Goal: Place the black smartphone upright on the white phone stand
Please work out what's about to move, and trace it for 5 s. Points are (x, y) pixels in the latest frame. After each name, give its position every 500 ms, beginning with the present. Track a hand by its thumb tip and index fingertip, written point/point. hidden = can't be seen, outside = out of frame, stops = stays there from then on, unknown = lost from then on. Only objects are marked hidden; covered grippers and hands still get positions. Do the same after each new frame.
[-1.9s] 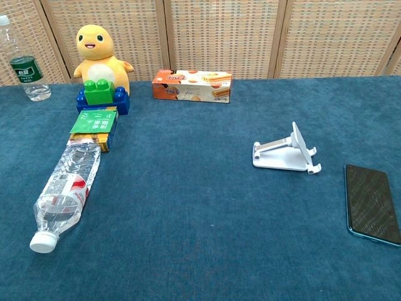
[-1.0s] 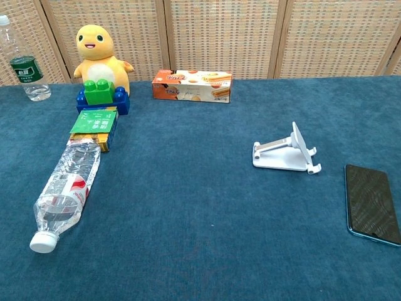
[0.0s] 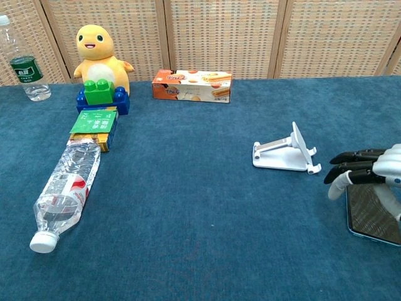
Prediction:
black smartphone: (372, 204) (372, 204) (381, 201) (398, 180) (400, 181) (400, 182) stops
five-fingered robot hand: (378, 187)/(332, 196) (378, 205)/(338, 214) (400, 216)/(362, 224) outside outside outside outside (400, 179)/(395, 140) (400, 181)/(397, 144) outside outside

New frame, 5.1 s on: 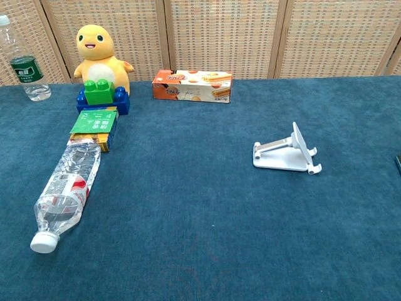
black smartphone: (400, 184) hidden (388, 97) (355, 95) (329, 102) (313, 111) (306, 123) (305, 126) (300, 130) stops
five-fingered robot hand: outside outside (383, 98)/(375, 65) (348, 96)/(344, 71) (321, 105)/(315, 83) (306, 115)/(297, 92) (299, 128)/(288, 106) (298, 132)/(286, 111) (299, 129)/(273, 91) (309, 112)/(281, 71) outside

